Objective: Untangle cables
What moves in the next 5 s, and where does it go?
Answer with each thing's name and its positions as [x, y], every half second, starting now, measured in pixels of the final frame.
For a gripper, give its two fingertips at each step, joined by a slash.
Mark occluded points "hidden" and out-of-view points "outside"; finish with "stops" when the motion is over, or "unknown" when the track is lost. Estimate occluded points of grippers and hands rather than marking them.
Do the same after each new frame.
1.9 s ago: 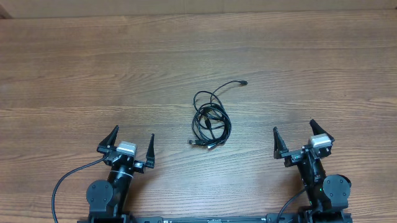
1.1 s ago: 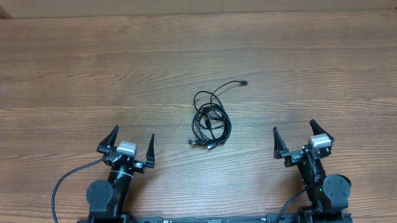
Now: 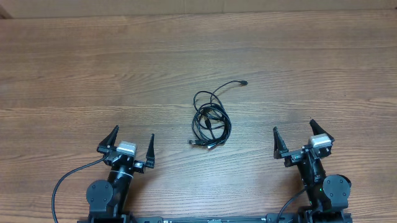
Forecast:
robot's left gripper: [119, 127]/[152, 135] [120, 127]/[153, 135] [126, 129]/[158, 139] [121, 140]/[155, 151] [118, 139]/[152, 149] [124, 120]/[157, 131] [163, 114]/[191, 130] [170, 119]/[196, 131] [173, 121]/[197, 131] [174, 118]/[198, 127] [183, 116]/[207, 128]

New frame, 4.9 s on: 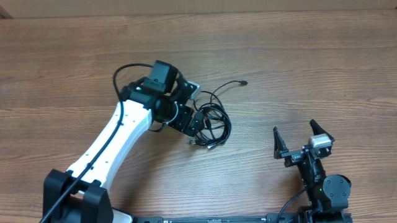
black cable bundle: [212, 121] [212, 121] [212, 121] [212, 121] [211, 122] [211, 124] [213, 122] [216, 119] [215, 127] [213, 134] [219, 139]
robot's left gripper: [179, 116]/[203, 127] [190, 116]/[213, 128] [183, 117]/[208, 125] [184, 119]/[209, 127] [186, 123]/[205, 129] [195, 127]/[196, 127] [198, 127]/[198, 127] [197, 117]/[197, 117] [197, 127]/[197, 128] [195, 133]/[195, 133] [203, 136]/[203, 136]
robot's right gripper: [276, 129]/[309, 120] [276, 129]/[309, 120] [276, 129]/[309, 120] [276, 129]/[309, 120] [276, 129]/[309, 120] [276, 129]/[309, 120] [276, 129]/[309, 120] [276, 129]/[309, 120] [276, 129]/[309, 120] [281, 126]/[316, 121] [265, 136]/[291, 123]

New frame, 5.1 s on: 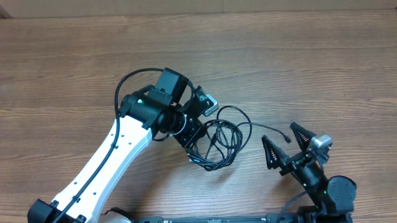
black cable bundle: [220, 141] [236, 121] [250, 103] [255, 94] [270, 104] [279, 110] [270, 114] [264, 119] [262, 123] [261, 128] [276, 118]
robot's left gripper: [204, 134]/[204, 134] [218, 110]/[218, 110] [231, 101]/[232, 101] [235, 102]/[235, 102] [251, 111]/[251, 111] [258, 114]/[259, 114] [244, 119]/[244, 119] [234, 122]/[234, 123] [228, 130]/[229, 130] [227, 136]/[227, 136] [202, 131]/[202, 131]
robot's right gripper: [264, 137]/[290, 124] [262, 147]/[286, 123] [266, 139]/[283, 121] [276, 128]/[286, 121] [274, 130]/[286, 122] [280, 126]/[281, 126] [275, 128]/[276, 128] [271, 131]/[272, 131] [274, 133]/[274, 133] [277, 136]/[277, 136] [290, 130]/[290, 130]

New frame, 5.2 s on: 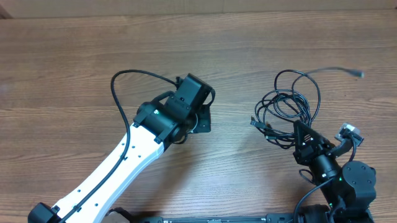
black cable bundle: [287, 110] [282, 108] [281, 109] [281, 111] [281, 110] [276, 111] [275, 112] [276, 111] [270, 108] [262, 105] [254, 103]
robot's left gripper: [199, 118]/[199, 118] [219, 114]/[220, 114] [246, 110]/[248, 111] [238, 129]/[238, 129] [238, 99]/[259, 122] [239, 97]/[260, 120] [253, 106]/[254, 108] [256, 104]/[256, 104] [248, 94]/[249, 95] [235, 94]/[235, 95] [234, 104]/[234, 104]
robot's right gripper: [296, 123]/[297, 123] [291, 120]/[291, 120] [287, 121]/[287, 121] [290, 122]/[290, 122] [290, 122]/[290, 122] [284, 122]/[284, 122] [281, 123]/[281, 123] [277, 125]/[286, 122] [278, 122]/[291, 123] [287, 118]/[304, 124] [280, 122]/[295, 119]

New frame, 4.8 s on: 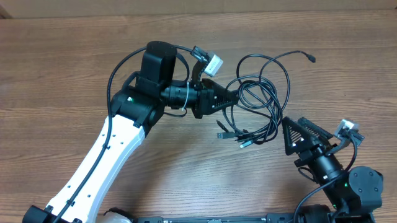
black cable bundle: [257, 103] [249, 103] [257, 109] [262, 115] [242, 119] [215, 116] [227, 114] [267, 115] [268, 117] [256, 122] [239, 122]
robot's left gripper: [237, 100]/[237, 100] [229, 101]/[229, 101] [238, 108]/[238, 108] [243, 110]/[243, 111] [236, 114]/[237, 114] [186, 112]/[187, 112] [221, 117]/[221, 117] [244, 113]/[244, 113] [248, 115]/[248, 115] [229, 113]/[229, 113] [198, 114]/[198, 114]
robot's right gripper: [284, 119]/[298, 119] [277, 125]/[291, 119] [277, 126]/[284, 122] [278, 125]/[281, 123] [279, 125]/[279, 125] [280, 124]/[280, 124] [273, 128]/[290, 120] [274, 127]/[288, 122] [280, 125]/[284, 124] [278, 127]/[278, 126] [273, 129]/[273, 129]

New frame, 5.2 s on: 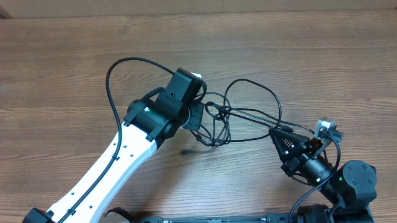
black cable bundle: [230, 120] [192, 102] [229, 104] [252, 104] [257, 108] [254, 117] [254, 127] [262, 141] [264, 143] [259, 128] [262, 147]
robot's left gripper: [188, 109]/[188, 109] [173, 102]/[173, 102] [212, 101]/[212, 101] [232, 96]/[232, 96] [233, 102]/[233, 102] [232, 104]/[232, 104] [231, 116]/[231, 116] [240, 124]/[240, 125] [249, 133]/[249, 133] [240, 117]/[240, 117] [253, 136]/[253, 137]
robot's right gripper: [273, 129]/[273, 129] [273, 128]/[289, 122] stops

